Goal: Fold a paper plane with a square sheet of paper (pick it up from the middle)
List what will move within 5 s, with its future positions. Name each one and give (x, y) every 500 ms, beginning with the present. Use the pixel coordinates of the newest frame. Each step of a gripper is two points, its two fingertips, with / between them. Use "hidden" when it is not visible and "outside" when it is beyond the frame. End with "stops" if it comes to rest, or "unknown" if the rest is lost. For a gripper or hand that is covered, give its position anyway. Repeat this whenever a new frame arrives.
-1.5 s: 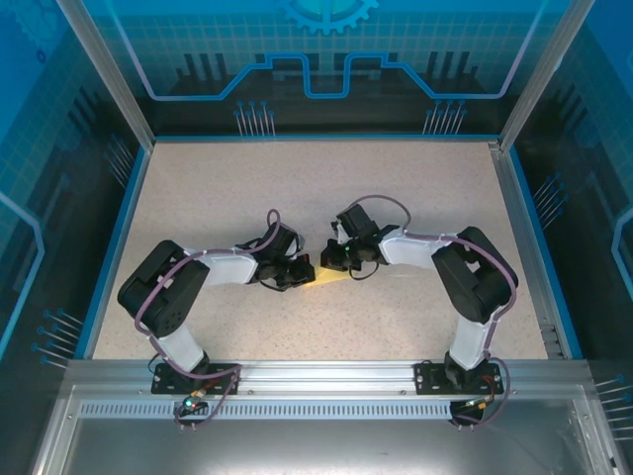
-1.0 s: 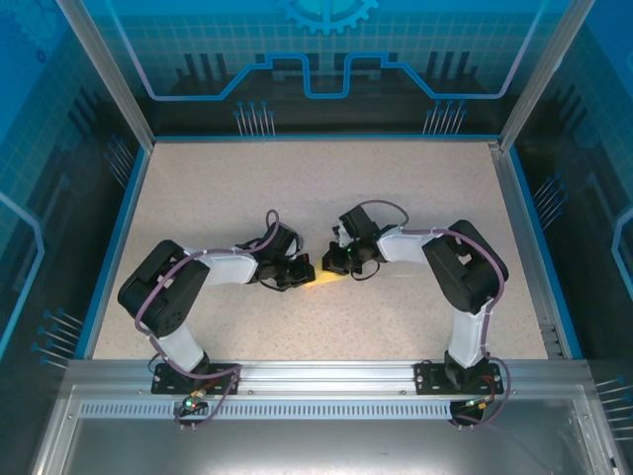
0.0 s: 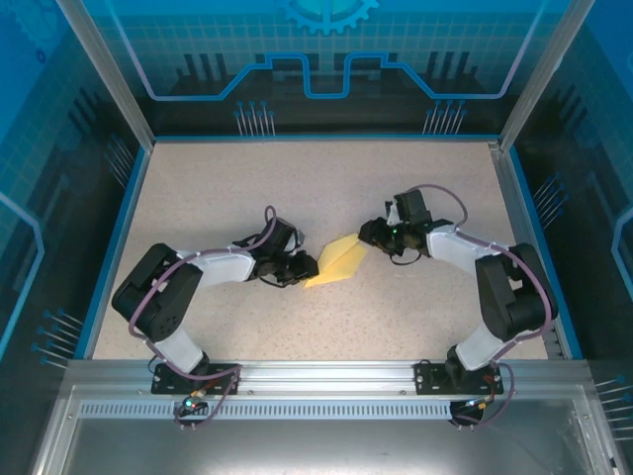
yellow folded paper: (338, 261) (334, 255) (330, 249) (325, 237) (320, 218) (316, 217) (306, 218) (287, 220) (279, 239) (280, 244) (279, 247)
robot's left gripper: (312, 276)/(317, 274) (314, 260)/(320, 257) (300, 262)/(309, 256) (282, 247)/(298, 232) (300, 241)/(306, 227) (308, 231)/(309, 227) (308, 231)/(308, 231) (285, 226)/(286, 226) (275, 247)/(280, 248) (269, 241)/(291, 235) (222, 264)/(243, 244)
robot's right gripper: (361, 237)/(371, 243) (338, 253)/(350, 262) (330, 251)/(334, 254) (323, 230)/(323, 230) (317, 209)/(318, 209) (316, 211)/(316, 211) (326, 206)/(330, 213) (360, 211)/(381, 222) (376, 227)/(401, 239) (359, 238)/(386, 246) (262, 258)/(283, 255)

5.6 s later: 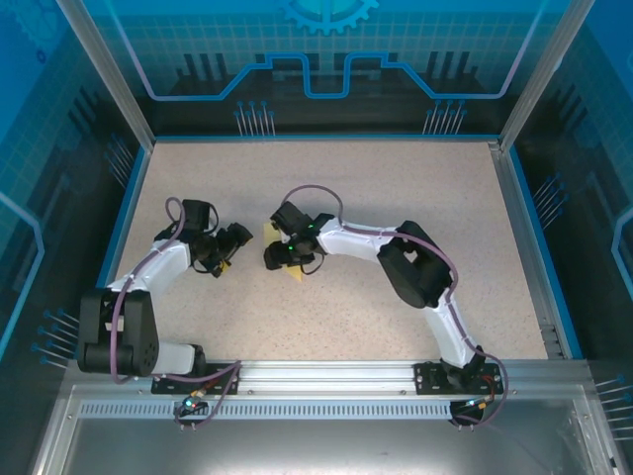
yellow folded paper: (285, 248) (311, 253) stops
robot's left gripper: (229, 263)/(248, 241) (243, 265)/(262, 243) (256, 267)/(277, 245) (276, 273)/(294, 256) (294, 271)/(307, 258) (297, 267)/(308, 255) (295, 267)/(308, 253) (295, 267)/(307, 254) (298, 264)/(308, 254) (305, 255)/(307, 252) (302, 260)/(303, 260)
robot's right gripper: (272, 265)/(290, 261) (305, 262)/(320, 256) (310, 263)/(325, 261) (315, 262)/(328, 264) (318, 258)/(329, 263) (318, 258)/(329, 263) (318, 258)/(329, 263) (318, 258)/(329, 263) (318, 258)/(329, 263) (318, 258)/(329, 263) (322, 259)/(336, 254)

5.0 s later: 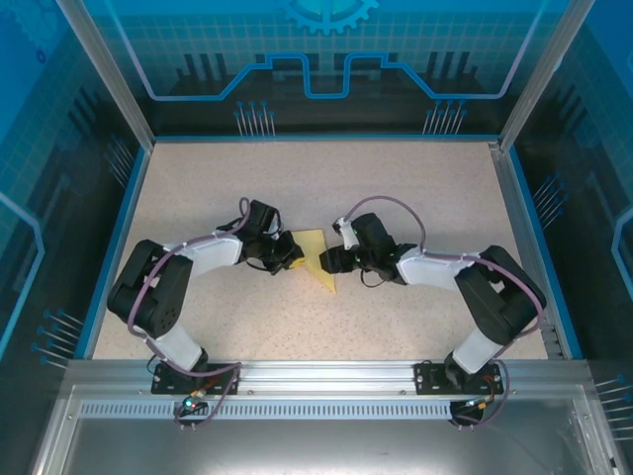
robot's left gripper: (302, 260)/(303, 259) (303, 256)/(304, 256) (303, 258)/(303, 257) (302, 259)/(303, 258) (302, 260)/(303, 259) (285, 254)/(297, 241) (281, 254)/(292, 241) (303, 251)/(310, 244) (311, 251)/(316, 246) stops
robot's right gripper: (322, 259)/(335, 254) (308, 277)/(318, 264) (311, 266)/(319, 257) (311, 264)/(318, 258) (311, 265)/(316, 260) (319, 266)/(320, 265) (327, 262)/(329, 262) (328, 264)/(330, 263) (329, 264)/(331, 264) (323, 264)/(324, 264) (322, 265)/(323, 265)

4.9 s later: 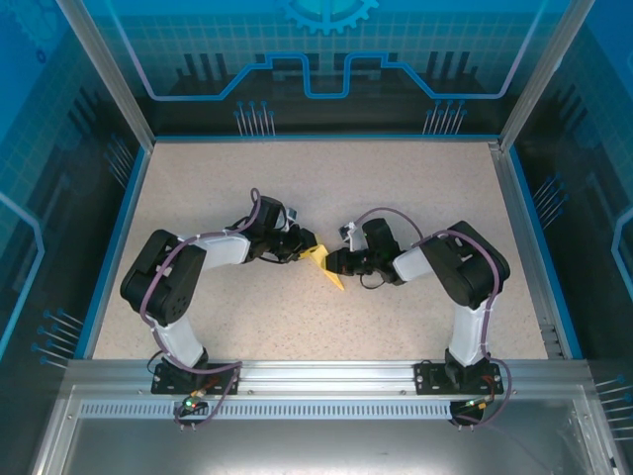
robot's left gripper: (313, 249)/(318, 246) (313, 254)/(315, 252) (311, 258)/(314, 256) stops
robot's right gripper: (323, 265)/(324, 265) (322, 265)/(323, 265) (320, 265)/(320, 265) (320, 265)/(320, 265) (319, 266)/(320, 266) (319, 266)/(320, 266) (319, 266)/(320, 266) (318, 265)/(320, 266) (319, 266)/(323, 267) (325, 273)/(330, 274) (329, 280)/(332, 281)

